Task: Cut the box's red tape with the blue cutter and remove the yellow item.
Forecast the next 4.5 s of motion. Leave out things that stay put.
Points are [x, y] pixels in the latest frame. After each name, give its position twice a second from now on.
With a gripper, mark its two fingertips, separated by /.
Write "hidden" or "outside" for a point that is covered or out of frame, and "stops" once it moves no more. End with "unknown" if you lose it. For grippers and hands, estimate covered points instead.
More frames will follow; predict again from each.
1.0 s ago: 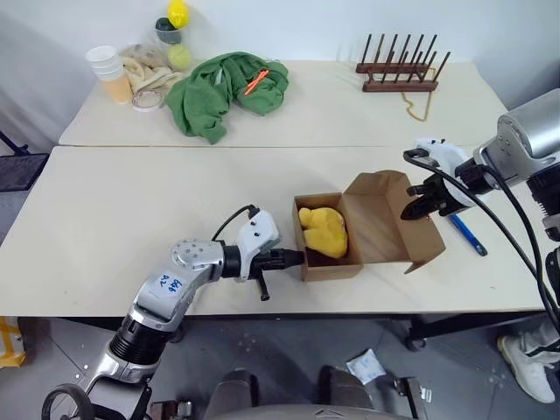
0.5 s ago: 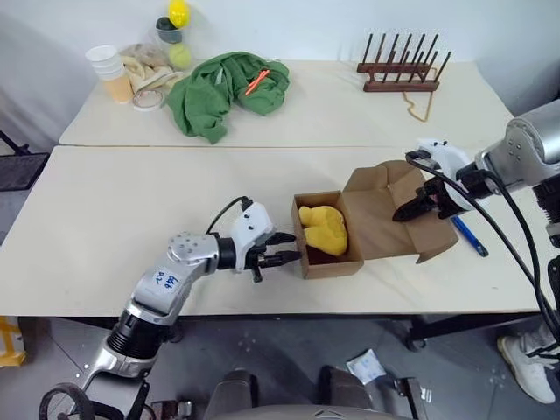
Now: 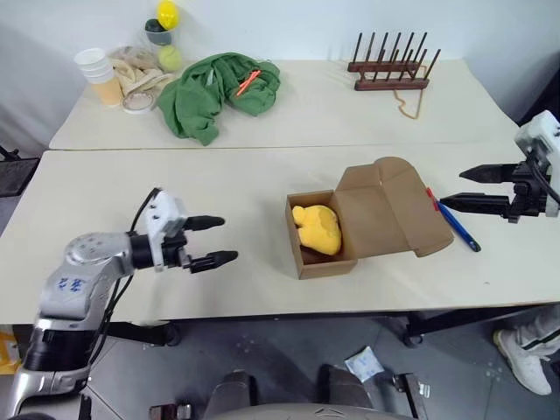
brown cardboard box: [364, 221] [371, 222] [375, 223] [375, 223] [375, 223] [383, 221] [379, 218] [376, 218] [371, 218] [366, 216]
yellow plush toy: [318, 229] [324, 230] [328, 230] [328, 230] [329, 234] [349, 209] [360, 135] [194, 176] [161, 213] [153, 216]
left gripper: [238, 255]/[225, 221] [221, 247]/[209, 213] [280, 234]/[277, 192] [339, 236]/[326, 222] [332, 242]/[323, 224] [354, 205]/[346, 198] [358, 131]/[351, 127] [191, 174]/[179, 168] [143, 220]/[115, 205] [90, 255]/[54, 230]
right gripper: [439, 201]/[458, 175] [435, 226]/[449, 185] [446, 241]/[458, 191] [431, 258]/[444, 207] [430, 255]/[448, 206] [429, 250]/[448, 202] [418, 236]/[440, 188] [378, 233]/[396, 184] [372, 238]/[383, 188] [370, 248]/[374, 196]

